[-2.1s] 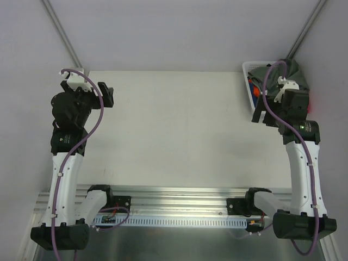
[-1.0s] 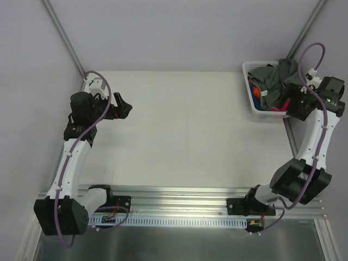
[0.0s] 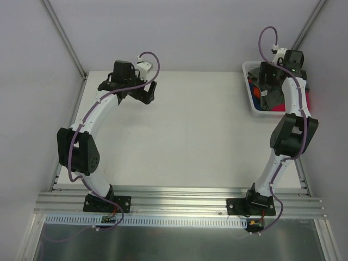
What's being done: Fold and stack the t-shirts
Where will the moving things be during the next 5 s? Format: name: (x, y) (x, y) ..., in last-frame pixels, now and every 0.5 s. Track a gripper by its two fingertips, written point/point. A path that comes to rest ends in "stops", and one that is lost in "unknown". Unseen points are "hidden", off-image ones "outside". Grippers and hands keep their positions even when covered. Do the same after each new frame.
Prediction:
dark grey t-shirt: (277, 84) (277, 84) (277, 84) (266, 81) (225, 88) (176, 107) (199, 121) (181, 131) (139, 148) (136, 149) (136, 149)
robot's left gripper: (139, 89)/(154, 98) (149, 96)/(164, 106) (150, 96)/(165, 106) (151, 102)/(165, 111) (112, 94)/(131, 94) (103, 98)/(122, 94) (103, 94)/(122, 90) (101, 93)/(120, 89) (98, 90)/(118, 86) (104, 94)/(124, 92) (104, 92)/(124, 89)
robot's right gripper: (258, 82)/(271, 82) (270, 84)/(284, 84) (288, 84)/(291, 83) (276, 70)/(276, 70) (206, 57)/(206, 57) (202, 68)/(202, 68) (219, 97)/(219, 97) (162, 101)/(162, 101) (159, 125)/(169, 113) (178, 134)/(188, 126) (180, 138)/(188, 133)

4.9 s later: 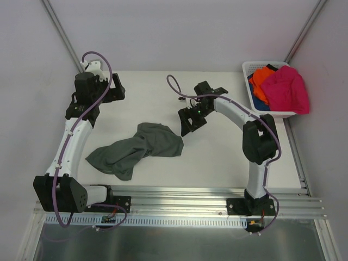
dark grey t-shirt: (136, 149) (136, 149) (136, 149) (150, 142) (173, 130) (191, 121) stops
robot's left gripper: (104, 91)/(124, 89) (104, 90)/(124, 88) (104, 87)/(124, 85) (105, 92)/(125, 91) (123, 116)/(140, 116) (151, 135)/(165, 136) (161, 134)/(175, 136) (170, 132)/(180, 134) (177, 145)/(186, 148) (182, 150)/(190, 153) (184, 145)/(190, 148)
robot's right gripper: (182, 136)/(191, 131) (177, 143)/(186, 140) (174, 143)/(182, 142) (185, 129)/(185, 129) (208, 92)/(208, 92) (208, 95)/(208, 95) (210, 105)/(210, 105) (211, 103)/(211, 103) (213, 102)/(213, 102) (215, 102)/(215, 102) (217, 101)/(217, 101)

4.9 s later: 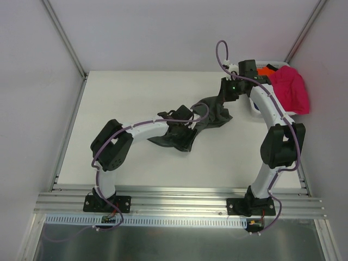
dark grey t-shirt: (191, 123) (192, 122) (192, 121) (192, 116) (190, 108) (188, 109) (186, 107) (183, 110) (181, 113) (181, 108) (179, 111)
robot's left gripper: (183, 146)/(190, 150) (186, 145)/(191, 147) (188, 145)/(189, 145) (166, 117)/(166, 117) (141, 92)/(141, 93) (131, 83)/(132, 83) (129, 88)/(130, 88) (110, 71)/(111, 71) (127, 65)/(128, 65) (132, 79)/(133, 79) (113, 82)/(114, 82)
robot's right gripper: (217, 101)/(217, 101) (219, 101)/(219, 101) (219, 101)/(219, 101) (225, 94)/(225, 94) (231, 83)/(231, 83) (234, 87)/(234, 87) (231, 89)/(231, 89) (250, 89)/(250, 89) (233, 78)/(233, 78) (223, 86)/(223, 86) (237, 101)/(237, 101)

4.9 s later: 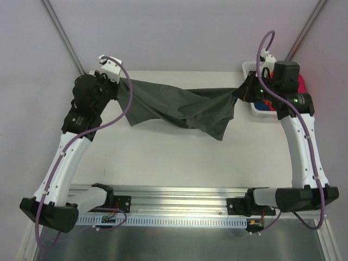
dark grey t-shirt: (179, 106) (179, 125) stops
robot's left gripper: (116, 78)/(117, 79) (115, 81)/(115, 81) (133, 91)/(134, 91) (134, 93)/(135, 93) (132, 94)/(132, 94) (131, 97)/(132, 97) stops
robot's right gripper: (234, 93)/(234, 93) (239, 102)/(239, 102) (215, 99)/(224, 102) (192, 113)/(197, 113) (182, 130)/(186, 129) (181, 126)/(185, 126) (185, 123)/(189, 122) (185, 125)/(189, 124) (187, 125)/(187, 125) (183, 118)/(193, 115) (196, 141)/(203, 140)

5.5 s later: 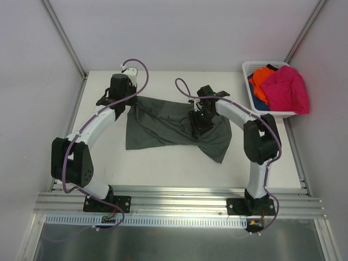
dark grey t-shirt: (178, 126) (178, 126) (178, 125) (179, 125) (179, 124) (180, 120) (182, 118) (183, 117) (186, 109) (170, 113) (134, 128)
robot's left gripper: (134, 97)/(134, 97) (134, 97)/(134, 97) (134, 97)/(134, 97) (134, 97)/(134, 97) (134, 93)/(134, 93) (132, 85)/(133, 85) (132, 85)/(132, 85) (135, 88)/(136, 88) (117, 73)/(118, 73) (113, 81)/(113, 82) (108, 83)/(109, 84)
robot's right gripper: (193, 136)/(200, 134) (196, 135)/(202, 134) (198, 139)/(203, 138) (200, 136)/(200, 136) (206, 106)/(206, 106) (214, 86)/(214, 86) (223, 72)/(223, 72) (224, 74)/(224, 74) (238, 70)/(238, 70) (274, 73)/(274, 73) (266, 84)/(266, 84)

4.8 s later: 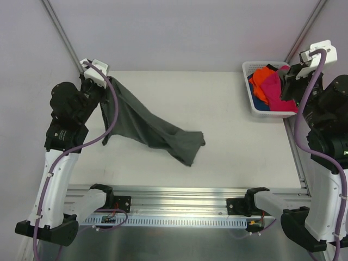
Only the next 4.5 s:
dark grey t-shirt: (144, 125) (122, 132) (129, 133) (175, 124) (222, 116) (193, 113) (181, 111) (205, 112) (211, 115) (204, 118)
robot's left gripper: (109, 77)/(109, 77) (118, 84)/(118, 84) (129, 91)/(129, 91) (192, 84)/(193, 84) (214, 44)/(215, 44) (173, 65)/(173, 66) (204, 25)/(205, 26) (208, 41)/(208, 42) (173, 90)/(173, 90) (159, 94)/(159, 94)
robot's right gripper: (280, 70)/(280, 70) (234, 97)/(242, 95) (195, 124)/(207, 120) (232, 111)/(246, 115) (240, 115)/(255, 121) (239, 115)/(254, 121) (238, 114)/(253, 120) (238, 113)/(253, 120) (238, 117)/(252, 123) (235, 111)/(246, 118)

